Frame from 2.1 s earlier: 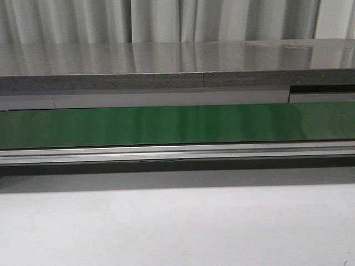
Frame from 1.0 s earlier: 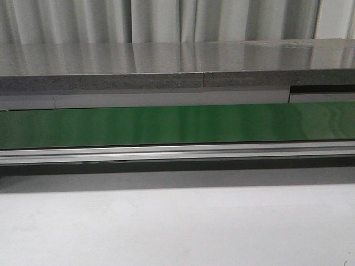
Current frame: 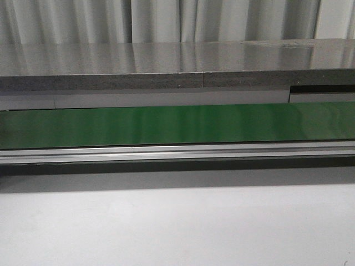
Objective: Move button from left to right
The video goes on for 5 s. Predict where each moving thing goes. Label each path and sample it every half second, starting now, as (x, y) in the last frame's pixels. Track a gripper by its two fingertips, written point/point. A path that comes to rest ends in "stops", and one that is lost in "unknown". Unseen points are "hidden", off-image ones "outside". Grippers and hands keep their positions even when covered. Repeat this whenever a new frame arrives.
black push button with yellow cap: hidden hidden (13, 120) (29, 119) (54, 119) (77, 118) (102, 117) (127, 117) (152, 116) (177, 116) (201, 115)

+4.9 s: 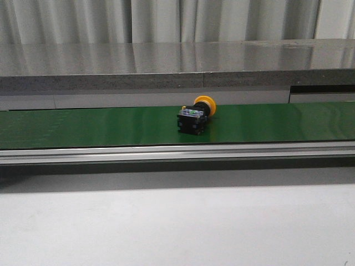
black push button with yellow cap: (196, 115) (220, 115) (243, 114) (263, 113) (271, 113) hidden hidden hidden hidden hidden hidden
robot's right gripper: outside (327, 46)/outside (254, 78)/(290, 88) (245, 102)/(278, 109) (252, 119)/(276, 123) (338, 59)/outside outside outside outside outside outside

